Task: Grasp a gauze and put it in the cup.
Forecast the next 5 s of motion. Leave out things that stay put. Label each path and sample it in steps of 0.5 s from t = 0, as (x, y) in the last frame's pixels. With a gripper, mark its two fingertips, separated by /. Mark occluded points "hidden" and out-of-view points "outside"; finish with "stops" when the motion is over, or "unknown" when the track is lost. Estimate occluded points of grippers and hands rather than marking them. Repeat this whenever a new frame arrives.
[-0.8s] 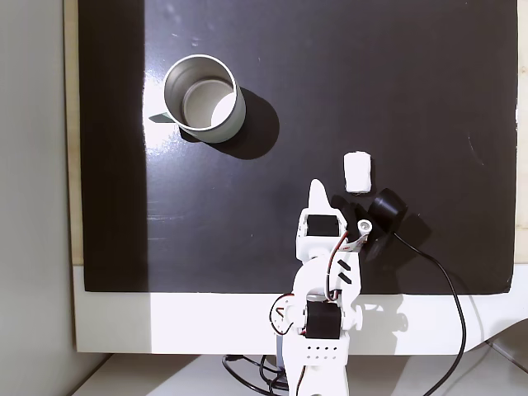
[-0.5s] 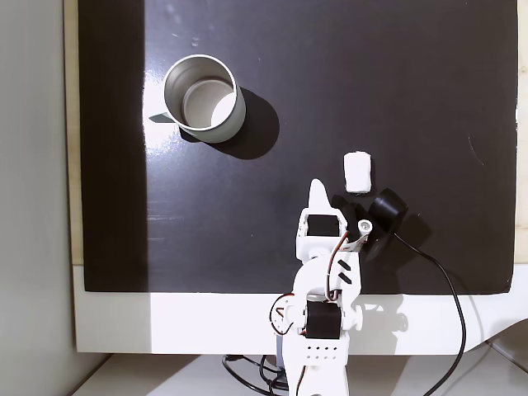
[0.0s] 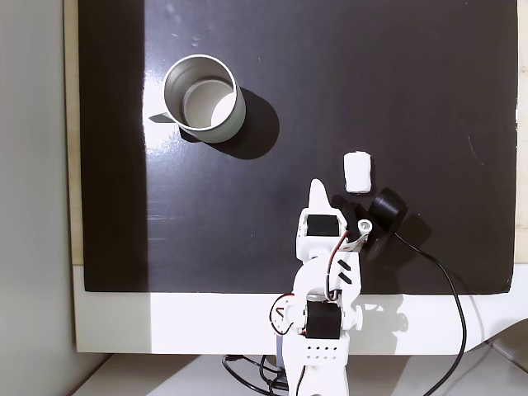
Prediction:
white gauze roll: (357, 172) (357, 172) (357, 172) (357, 172) (357, 172) (357, 172) (357, 172) (357, 172) hidden (356, 169) (352, 157)
gripper: (320, 181)/(320, 181) (314, 185)/(314, 185) (357, 159)/(357, 159) (368, 150)/(369, 150) (380, 158)/(406, 154) (380, 166)/(415, 161) (360, 160)/(392, 148) (342, 175)/(372, 163) (342, 174)/(365, 165) (351, 175)/(357, 173) (352, 160)/(359, 157)

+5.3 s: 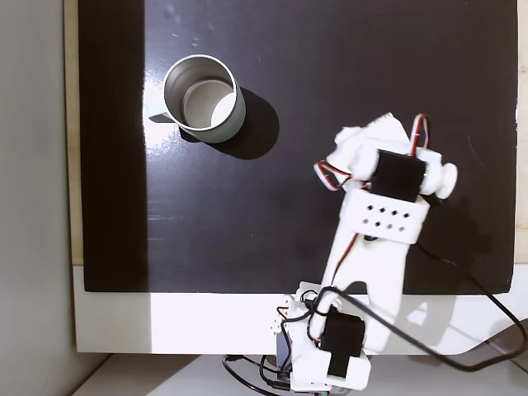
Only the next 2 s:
white gauze roll: (347, 148) (318, 120) hidden hidden hidden
gripper: (350, 150)/(357, 146) (295, 99)/(301, 93) (205, 80)/(208, 73) (174, 90)/(176, 82) (179, 91)/(191, 41)

